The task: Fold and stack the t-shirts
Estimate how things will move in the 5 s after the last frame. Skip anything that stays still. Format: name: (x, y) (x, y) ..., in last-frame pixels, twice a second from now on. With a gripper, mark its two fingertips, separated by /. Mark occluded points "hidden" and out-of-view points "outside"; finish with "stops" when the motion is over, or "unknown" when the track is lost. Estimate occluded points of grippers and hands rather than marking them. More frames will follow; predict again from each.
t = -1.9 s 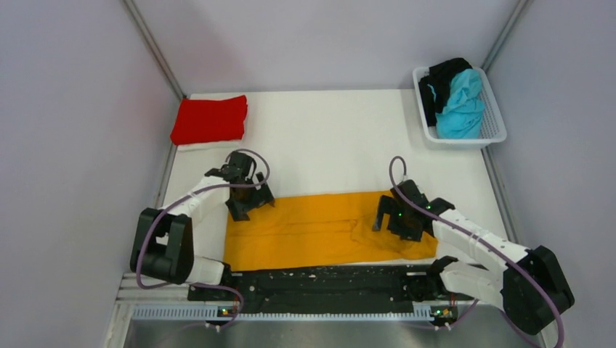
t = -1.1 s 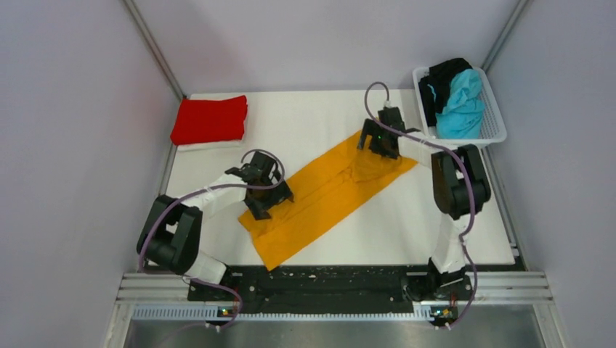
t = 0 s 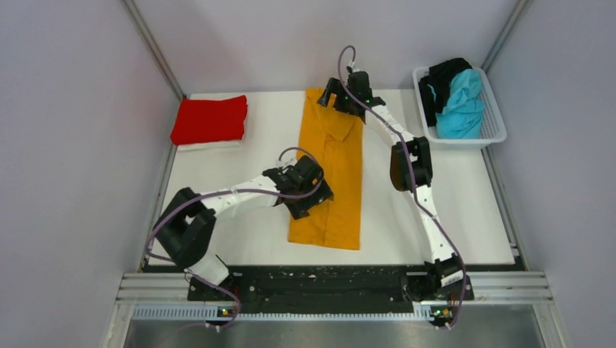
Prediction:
orange t-shirt: (329, 170) (329, 170) (329, 170) (329, 170) (328, 176) (326, 182) (329, 164) (330, 155) stops
robot's left gripper: (310, 214)/(332, 199) (269, 223)/(296, 214) (276, 244)/(292, 239) (290, 239)/(293, 239) (292, 242)/(292, 242) (284, 250)/(284, 250) (297, 206)/(297, 206) (303, 161)/(303, 161) (301, 152)/(301, 152) (299, 154)/(307, 152) (284, 143)/(305, 133)
robot's right gripper: (316, 103)/(335, 108) (344, 156)/(370, 159) (345, 234)/(369, 239) (344, 242)/(362, 247) (353, 246)/(354, 246) (352, 259)/(352, 259) (353, 208)/(354, 208) (359, 169)/(359, 169) (357, 161)/(357, 161) (359, 155)/(359, 155) (343, 138)/(366, 144)

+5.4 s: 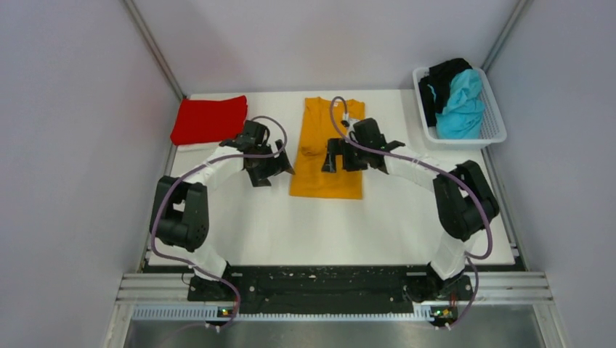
orange t-shirt: (329, 150) (329, 142) (328, 137) (328, 137) (328, 137) (326, 142) (324, 158) (325, 168) (326, 159) stops
robot's left gripper: (271, 183)/(294, 172) (269, 201)/(290, 188) (277, 178)/(293, 168) (286, 176)/(288, 175) (290, 175)/(290, 175) (290, 179)/(290, 179) (280, 210)/(280, 210) (280, 180)/(280, 180) (291, 133)/(291, 133) (295, 125)/(295, 125) (291, 129)/(304, 125)
robot's right gripper: (322, 169)/(344, 167) (298, 141)/(318, 141) (324, 151)/(345, 152) (343, 181)/(365, 183) (340, 183)/(359, 185) (347, 187)/(349, 187) (352, 215)/(352, 215) (360, 195)/(360, 195) (368, 156)/(368, 156) (366, 144)/(366, 144) (362, 140)/(367, 141)

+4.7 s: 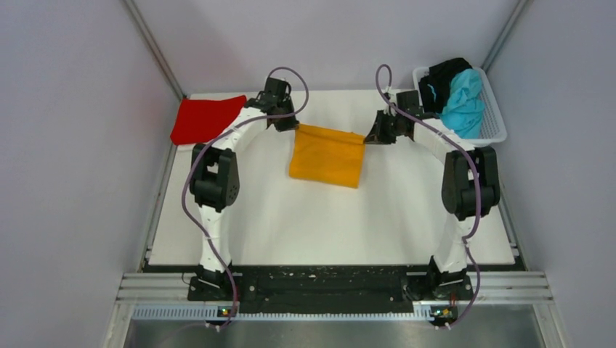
orange t-shirt: (327, 157) (327, 157) (326, 161) (324, 173) (322, 182) (322, 182) (320, 177) (275, 146) (234, 110) (235, 103) (231, 100)
robot's left gripper: (296, 127)/(296, 127) (285, 127)/(307, 120) (307, 152)/(327, 144) (302, 186)/(321, 177) (281, 191)/(305, 182) (286, 184)/(299, 179) (294, 169)/(294, 169) (251, 129)/(251, 129) (227, 88)/(227, 88) (228, 77)/(228, 77) (226, 71)/(226, 71)
robot's right gripper: (365, 142)/(365, 142) (358, 135)/(378, 140) (329, 158)/(343, 163) (335, 183)/(350, 189) (352, 178)/(370, 182) (366, 178)/(386, 184) (370, 178)/(392, 184) (381, 176)/(406, 181) (385, 174)/(410, 179) stops

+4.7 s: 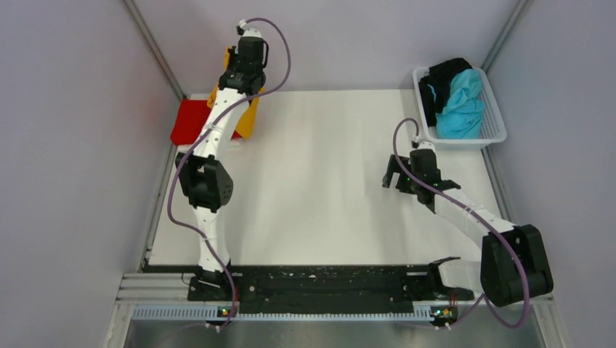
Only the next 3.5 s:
orange t-shirt: (234, 99) (229, 101) (223, 110) (217, 116) stops
robot's left gripper: (228, 74)/(228, 74) (221, 72)/(221, 72) (202, 88)/(202, 88) (187, 108)/(187, 108) (169, 109)/(193, 106) (180, 113)/(203, 102) (231, 150)/(256, 140) (236, 189)/(259, 177)
robot's right gripper: (385, 178)/(411, 184) (386, 177)/(411, 182) (387, 170)/(413, 175) (391, 163)/(419, 170) (395, 157)/(423, 164) (398, 162)/(426, 169) (403, 173)/(430, 181) (407, 174)/(433, 185)

